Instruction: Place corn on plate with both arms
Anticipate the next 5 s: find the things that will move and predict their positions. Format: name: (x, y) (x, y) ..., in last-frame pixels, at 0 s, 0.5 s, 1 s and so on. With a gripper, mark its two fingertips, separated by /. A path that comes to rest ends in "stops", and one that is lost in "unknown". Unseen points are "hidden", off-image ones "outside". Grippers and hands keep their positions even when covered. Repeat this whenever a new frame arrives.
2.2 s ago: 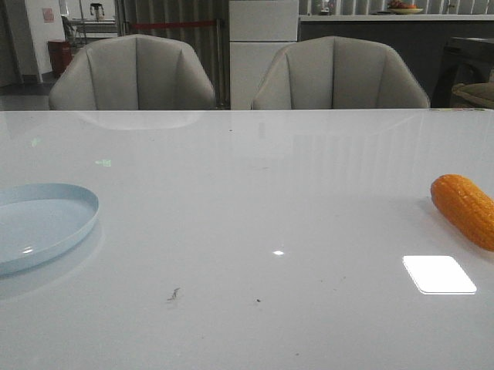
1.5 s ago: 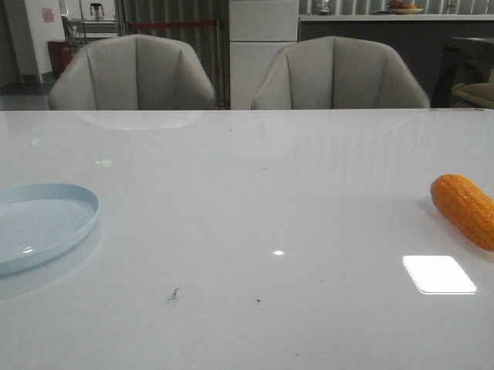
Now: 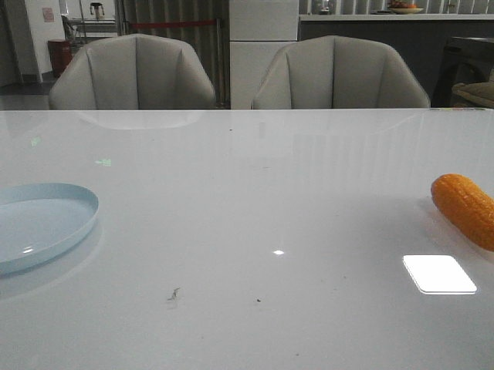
light blue plate: (6, 229) (6, 229) (6, 229) (6, 229) (6, 229) (6, 229) (7, 229) (16, 215) (58, 165) (154, 133) (227, 185)
robot's left gripper: outside outside outside outside outside outside outside outside outside (93, 103)/(102, 100) (161, 191)/(170, 190)

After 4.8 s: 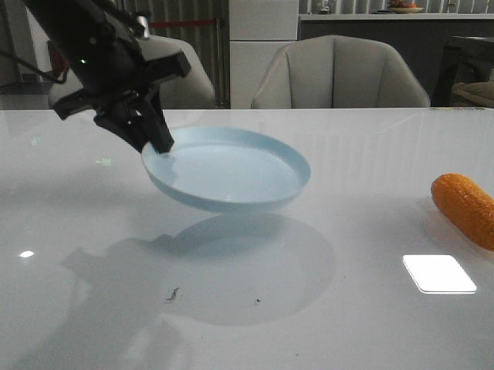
light blue plate: (226, 170) (227, 213) (228, 234) stops
robot's left gripper: (158, 158)/(166, 156) (159, 214)/(168, 212) (147, 218)/(179, 214) (148, 154)/(181, 152) outside outside outside outside stops
robot's right gripper: outside outside outside outside outside outside outside (480, 70)/outside (443, 177)/(486, 180) (454, 210)/outside (452, 228)/outside

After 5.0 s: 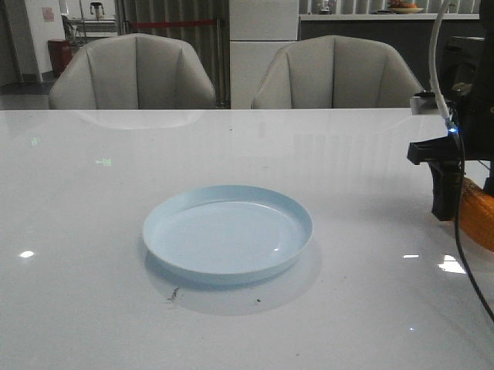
orange corn cob: (476, 214) (458, 183) (319, 120) (255, 173) (202, 214) (198, 213) (202, 214) stops
robot's right gripper: (452, 228)/outside (431, 198)/(470, 197) (286, 125)/(320, 128) (212, 182)/(260, 183) (256, 169)/(298, 160) (365, 2)/(416, 5) outside outside outside stops

